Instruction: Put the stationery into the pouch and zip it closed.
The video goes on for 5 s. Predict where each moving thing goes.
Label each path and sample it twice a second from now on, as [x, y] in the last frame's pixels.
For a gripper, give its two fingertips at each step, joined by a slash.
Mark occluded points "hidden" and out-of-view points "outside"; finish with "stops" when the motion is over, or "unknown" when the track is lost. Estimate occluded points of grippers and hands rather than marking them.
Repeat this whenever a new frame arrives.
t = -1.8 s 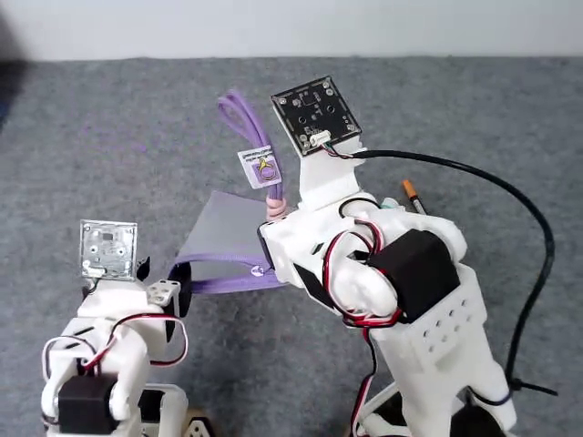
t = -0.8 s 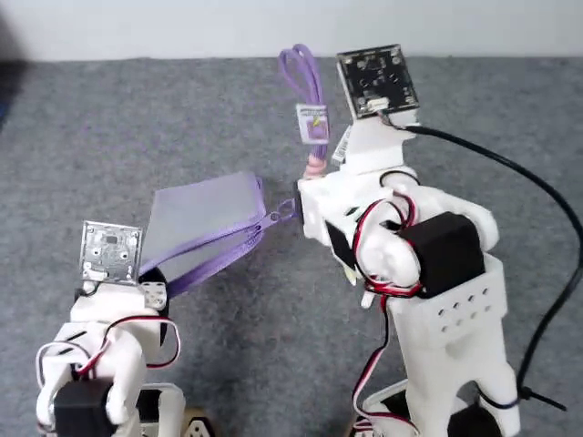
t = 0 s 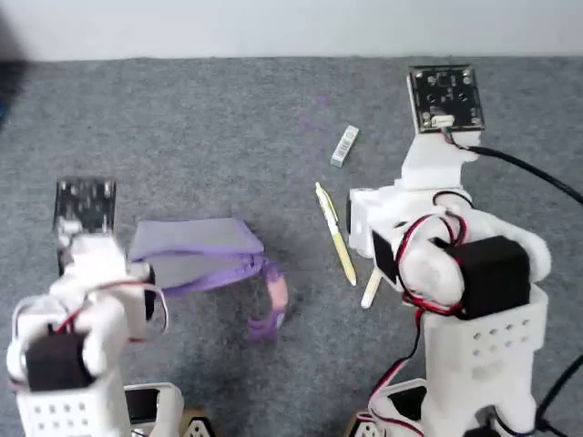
purple mesh zipper pouch: [193, 255] [193, 241] [195, 239] [195, 238] [195, 237] [195, 235] [196, 232] [196, 232] [196, 232] [195, 227] [199, 217]
yellow pen: [335, 233] [335, 233] [335, 233] [335, 233] [334, 232] [329, 240] [322, 263] [237, 203] [151, 142] [142, 146] [153, 171]
left gripper: [133, 265]/[143, 265] [132, 249]/[141, 250] [133, 248]/[142, 249] [133, 247]/[142, 248] [133, 246]/[142, 247] [134, 245]/[143, 246] [136, 243]/[145, 244] [136, 243]/[145, 244] [136, 243]/[145, 244] [135, 235]/[144, 236] [136, 225]/[145, 226]
right gripper: [357, 209]/[386, 205] [335, 195]/[363, 186] [318, 211]/[345, 198] [316, 213]/[337, 204] [316, 207]/[330, 202] [310, 206]/[324, 200] [307, 228]/[322, 221] [218, 181]/[236, 169] [128, 135]/[150, 117] [118, 133]/[138, 114] [132, 163]/[150, 145]

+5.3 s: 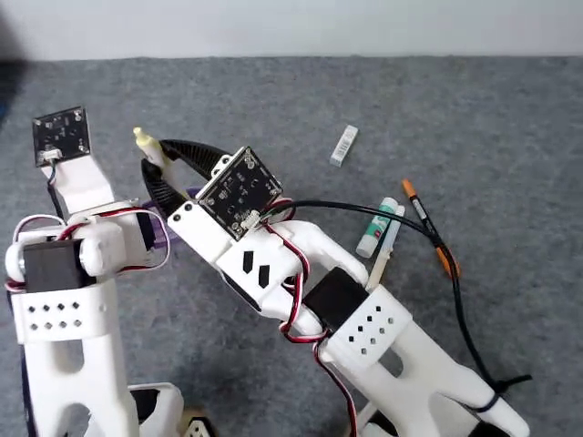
yellow pen: [167, 174] [173, 201] [178, 225] stops
cream pen with pale cap: [383, 257] [383, 257] [383, 257] [383, 257] [383, 257] [385, 255] [376, 261] [357, 266] [314, 228] [262, 175] [204, 150]
right gripper: [145, 162]/[163, 144] [254, 187]/[278, 177] [353, 209]/[382, 207] [380, 218]/[408, 220] [384, 229]/[407, 232] [385, 227]/[404, 231] [375, 227]/[393, 229] [352, 229]/[372, 229] [305, 195]/[326, 192] [248, 148]/[271, 142] [183, 131]/[207, 119]

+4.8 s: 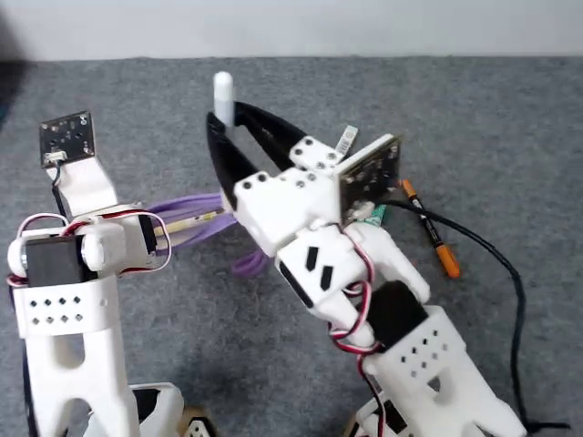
cream pen with pale cap: [228, 139] [177, 165] [182, 203] [190, 224] stops
green and white glue stick: [372, 225] [372, 225] [372, 225] hidden [372, 225] [372, 225] [366, 223] [368, 213] [365, 210] [339, 245] [286, 232]
right gripper: [210, 117]/[235, 108] [154, 149]/[176, 134] [156, 171]/[183, 146] [257, 166]/[272, 142] [356, 196]/[378, 193] [362, 197]/[393, 200] [357, 200]/[382, 204] [358, 191]/[380, 193] [352, 185]/[376, 185] [320, 213]/[348, 208] [267, 203]/[298, 193]

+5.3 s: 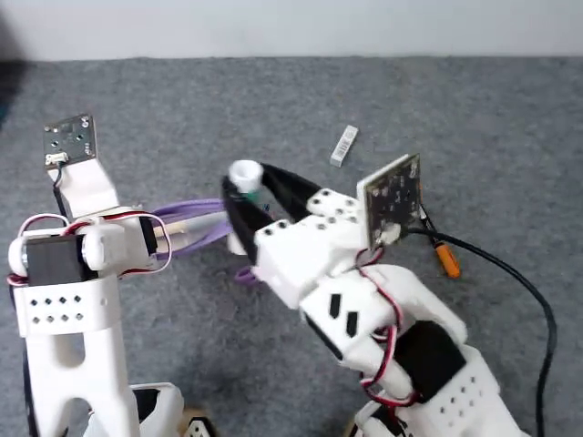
green and white glue stick: [243, 206] [178, 189] [176, 203] [174, 217] [173, 229] stops
eraser with barcode sleeve: [344, 146] [344, 146] [344, 146] [344, 146] [344, 146] hidden hidden hidden hidden hidden [347, 232]
right gripper: [227, 181]/[261, 168] [150, 171]/[180, 153] [212, 177]/[234, 159] [273, 182]/[288, 165] [323, 184]/[333, 170] [327, 173]/[342, 166] [330, 161]/[352, 163] [332, 161]/[355, 165] [332, 169]/[353, 171] [332, 178]/[352, 178] [335, 223]/[355, 221]

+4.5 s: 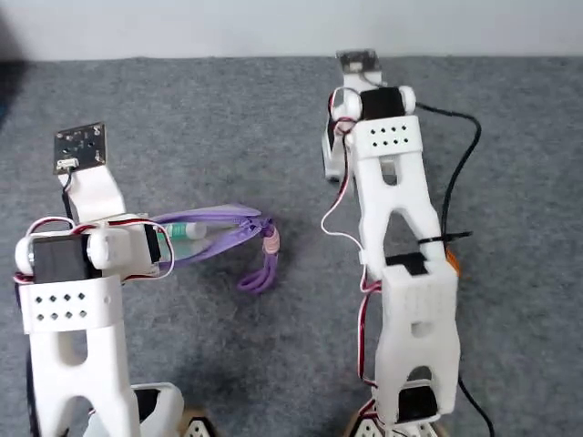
purple mesh zipper pouch: [205, 235] [205, 235] [205, 235] [205, 235] [204, 232] [201, 225] [199, 219] stops
eraser with barcode sleeve: hidden [347, 232] [349, 234] [348, 233] [338, 227] [314, 214] [291, 201] [278, 189] [226, 172] [180, 173] [189, 197]
left gripper: [144, 238]/[153, 239] [144, 238]/[153, 239] [144, 238]/[153, 239] [144, 238]/[153, 239] [142, 234]/[151, 235] [139, 226]/[148, 227] [137, 217]/[146, 218] stops
right gripper: [332, 178]/[352, 178] [335, 223]/[355, 221] [334, 231]/[356, 228] [330, 225]/[353, 221] [323, 217]/[346, 213] [296, 208]/[325, 200] [269, 199]/[304, 188] [255, 188]/[289, 174] [205, 172]/[234, 157] [157, 169]/[184, 151] [168, 180]/[188, 165]

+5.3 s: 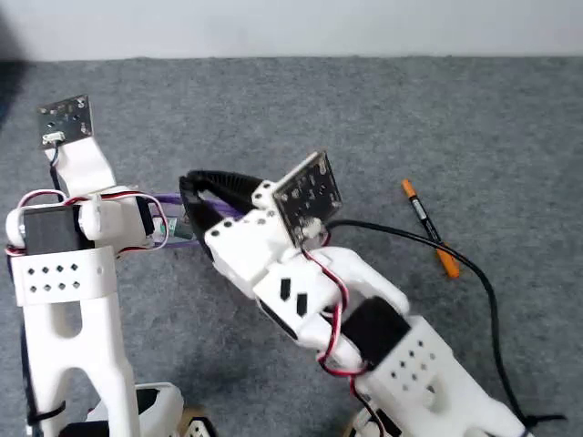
eraser with barcode sleeve: [194, 205] [202, 203] [187, 225] [180, 234] stops
orange and black marker: [431, 228] [431, 228] [431, 228] [431, 228] hidden [431, 228] [420, 228] [425, 220] [408, 235] [328, 211] [233, 175]
right gripper: [183, 180]/[193, 174] [199, 231]/[207, 222] [268, 214]/[274, 203] [355, 217]/[370, 210] [392, 199]/[422, 197] [400, 202]/[428, 198] [399, 207]/[417, 203] [406, 189]/[421, 186] [388, 191]/[404, 186] [305, 172]/[322, 165] [208, 147]/[226, 137]

